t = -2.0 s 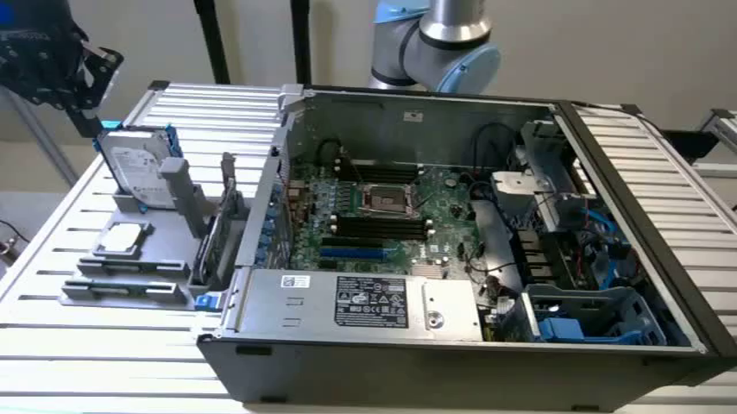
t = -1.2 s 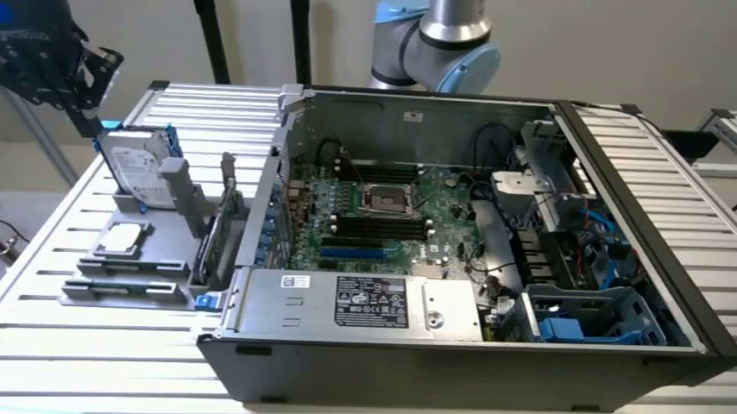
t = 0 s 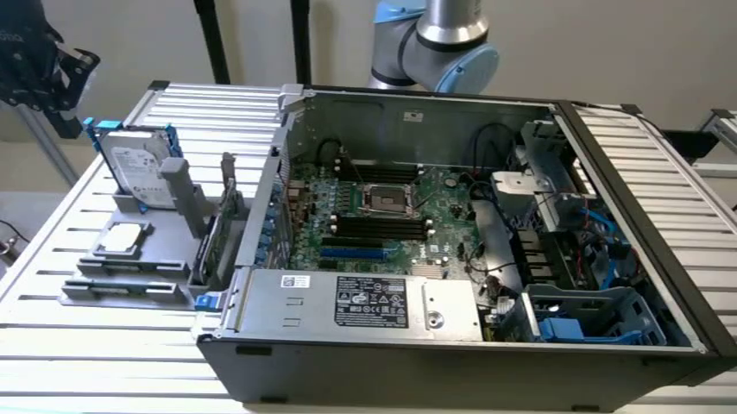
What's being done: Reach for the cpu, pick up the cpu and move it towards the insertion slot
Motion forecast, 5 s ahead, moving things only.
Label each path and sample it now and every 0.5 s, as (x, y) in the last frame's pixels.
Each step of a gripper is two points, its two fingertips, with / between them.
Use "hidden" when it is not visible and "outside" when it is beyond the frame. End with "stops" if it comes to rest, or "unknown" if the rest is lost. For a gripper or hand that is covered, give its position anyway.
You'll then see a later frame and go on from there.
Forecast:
gripper: (74, 135)/(73, 135) (61, 138)/(60, 137) (57, 138)/(56, 138) (57, 137)/(57, 137) (64, 138)/(51, 137) (74, 137)/(39, 136) (81, 137)/(30, 135) (85, 143)/(35, 142) (90, 150)/(40, 149) (94, 157)/(46, 155) (98, 163)/(51, 162)

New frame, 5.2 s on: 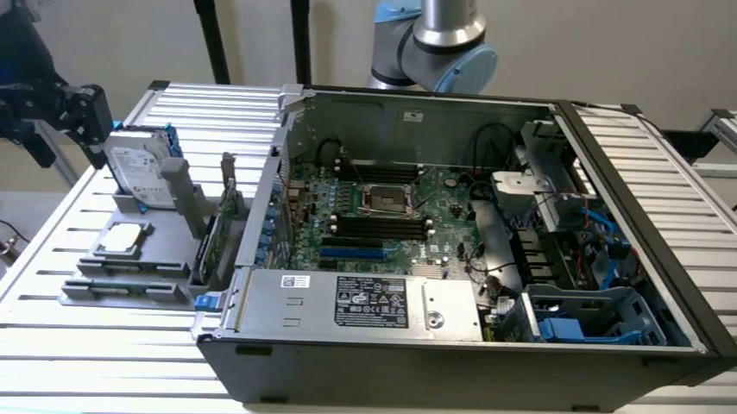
gripper: (100, 165)/(53, 164) (104, 171)/(57, 170) (107, 177)/(61, 176) (110, 182)/(65, 181) (113, 187)/(69, 186) (116, 192)/(73, 191) (119, 197)/(76, 196) (122, 202)/(80, 201) (125, 207)/(83, 206) (127, 211)/(86, 211) (130, 216)/(89, 215)

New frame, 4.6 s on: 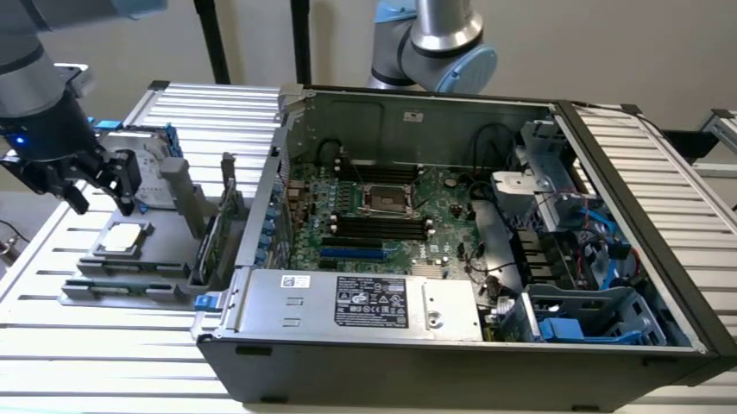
gripper: (128, 212)/(87, 211) (130, 217)/(90, 216) (132, 221)/(93, 221) (135, 226)/(95, 225) (137, 230)/(98, 229) (139, 234)/(100, 233) stops

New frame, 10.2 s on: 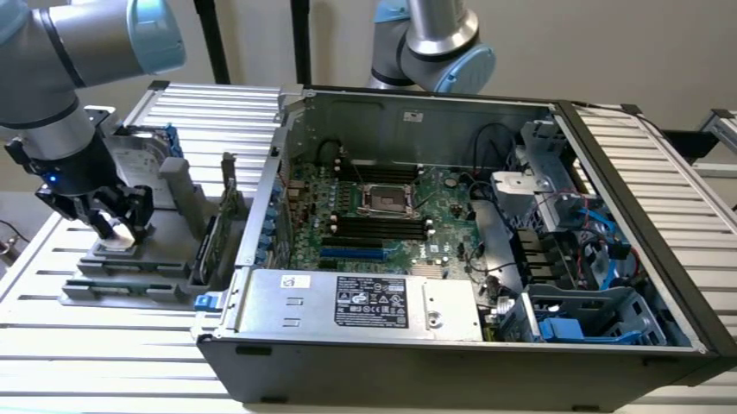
silver square CPU: (120, 238) (118, 232) (113, 225) (107, 215) (101, 204) (98, 192) (99, 180) (104, 167) (116, 156) (130, 148) (148, 145)
gripper: (139, 238)/(110, 236) (137, 234)/(107, 232) (132, 226)/(101, 223) (127, 215)/(96, 213) (123, 204)/(90, 202) (119, 193)/(85, 190) (119, 180)/(84, 178) (127, 167)/(91, 165) (138, 154)/(101, 152) (155, 149)/(117, 147) (173, 147)/(135, 144)

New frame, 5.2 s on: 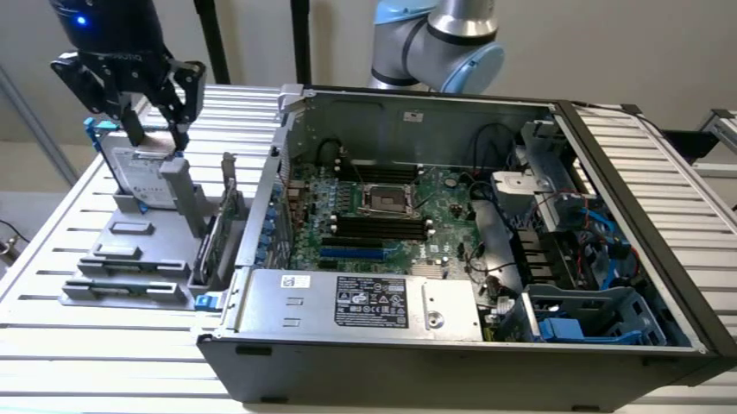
silver square CPU: (155, 144) (175, 142) (195, 140) (214, 138) (234, 136) (254, 135) (275, 135) (295, 135) (316, 136) (335, 135) (353, 134)
gripper: (181, 146)/(142, 143) (199, 144)/(161, 141) (218, 142)/(179, 139) (237, 139)/(198, 136) (257, 137)/(218, 134) (277, 136)/(237, 132) (297, 136)/(257, 133) (317, 137)/(278, 133) (337, 137)/(298, 134) (357, 138)/(318, 134) (374, 136)/(336, 133)

